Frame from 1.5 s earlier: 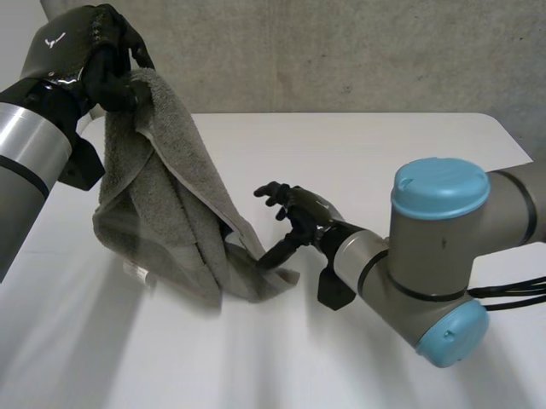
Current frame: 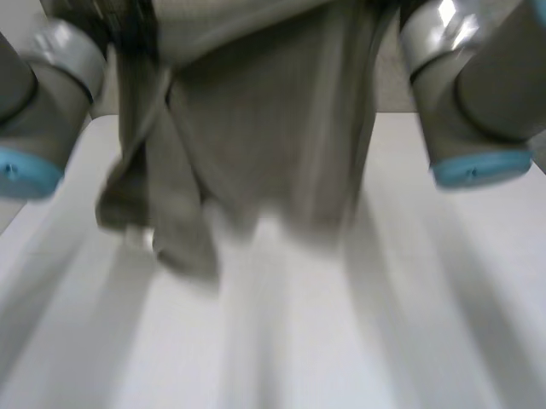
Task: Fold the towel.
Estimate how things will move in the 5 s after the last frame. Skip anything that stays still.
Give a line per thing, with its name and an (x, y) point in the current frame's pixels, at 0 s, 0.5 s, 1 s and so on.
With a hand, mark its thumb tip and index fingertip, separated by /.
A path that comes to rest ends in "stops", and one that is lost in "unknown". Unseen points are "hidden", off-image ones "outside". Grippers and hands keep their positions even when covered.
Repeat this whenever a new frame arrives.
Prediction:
gray towel: (239, 119) (199, 73) (239, 204) (286, 214) (286, 214) (286, 214) (286, 214) (286, 214) (286, 214) (291, 201) (287, 220)
left robot hand: (136, 41)/(152, 26) (114, 53)/(132, 43) (177, 236)/(198, 205) (175, 252)/(200, 181) (172, 297)/(206, 244) (176, 276)/(205, 234) (181, 265)/(205, 231) (186, 257)/(206, 232) (185, 252)/(204, 231) (145, 194)/(163, 177) (115, 185)/(133, 171)
right robot hand: (388, 7)/(375, 0) (378, 72)/(362, 50) (384, 198)/(368, 176) (456, 205)/(444, 186) (448, 214)/(436, 193) (446, 220)/(434, 198) (444, 223)/(432, 200) (441, 225)/(429, 202) (443, 221)/(431, 198) (479, 172)/(462, 148) (480, 178)/(454, 156)

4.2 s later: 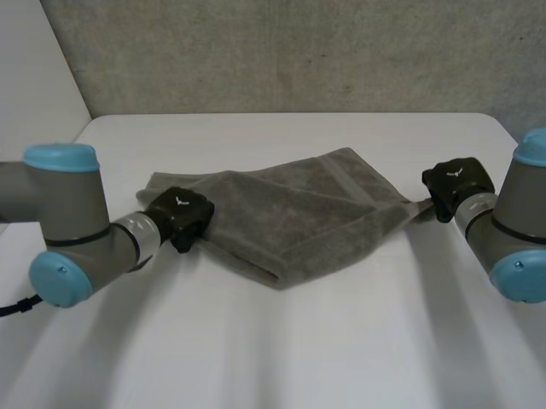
gray towel: (287, 214) (294, 193) (282, 238) (235, 41) (258, 159) (266, 174) (275, 190) (280, 206) (278, 205) (276, 207) (270, 217)
left robot hand: (184, 249)/(204, 230) (119, 158)/(136, 141) (113, 203)/(131, 191) outside (136, 182)/(154, 162) (118, 202)/(134, 180) (108, 226)/(124, 202) (123, 259)/(141, 231) (116, 267)/(134, 237) (91, 254)/(108, 230) (51, 243)/(68, 218)
right robot hand: (444, 219)/(432, 196) (503, 141)/(482, 117) (465, 203)/(436, 182) outside (386, 161)/(369, 143) (433, 174)/(416, 154) (468, 192)/(451, 169) (456, 217)/(440, 194) (455, 220)/(439, 197) (466, 227)/(446, 201) (493, 245)/(464, 213)

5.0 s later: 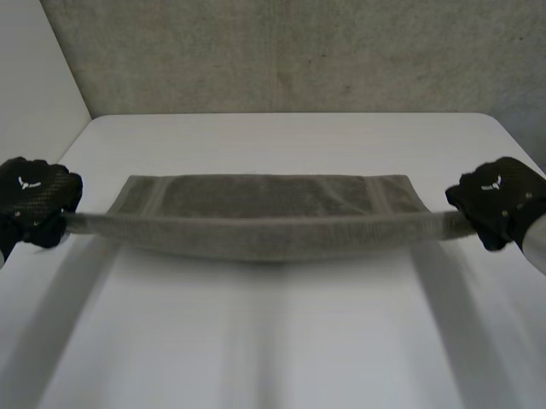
gray towel: (270, 217) (273, 219) (275, 221) (280, 229) (280, 229) (280, 229) (324, 233) (328, 239) (320, 242) (316, 244) (314, 245)
left robot hand: (51, 243)/(68, 218) (83, 223)/(99, 199) (114, 202)/(129, 180) (141, 211)/(161, 157) (129, 230)/(150, 169) (119, 245)/(142, 181) (119, 249)/(138, 181) (125, 217)/(138, 147) (200, 224)/(217, 154) (240, 245)/(264, 190) (231, 282)/(262, 249)
right robot hand: (493, 245)/(464, 213) (469, 227)/(445, 199) (446, 209)/(426, 185) (436, 210)/(409, 173) (442, 247)/(416, 203) (443, 273)/(419, 227) (527, 236)/(513, 210) (348, 185)/(328, 153) (369, 230)/(339, 174) (395, 274)/(362, 203) (412, 300)/(385, 239)

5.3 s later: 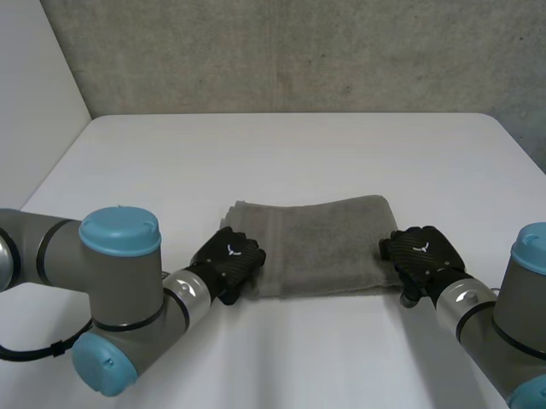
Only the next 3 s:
gray towel: (312, 248) (308, 244) (278, 243) (276, 245) stops
left robot hand: (229, 299)/(257, 267) (223, 283)/(260, 214) (199, 213)/(224, 142) (227, 187)/(243, 113) (278, 233)/(296, 169) (252, 267)/(267, 202) (231, 293)/(244, 228)
right robot hand: (409, 302)/(385, 254) (419, 260)/(400, 230) (259, 269)/(237, 236) (279, 261)/(243, 205) (352, 228)/(325, 153) (327, 252)/(302, 185) (308, 270)/(284, 210)

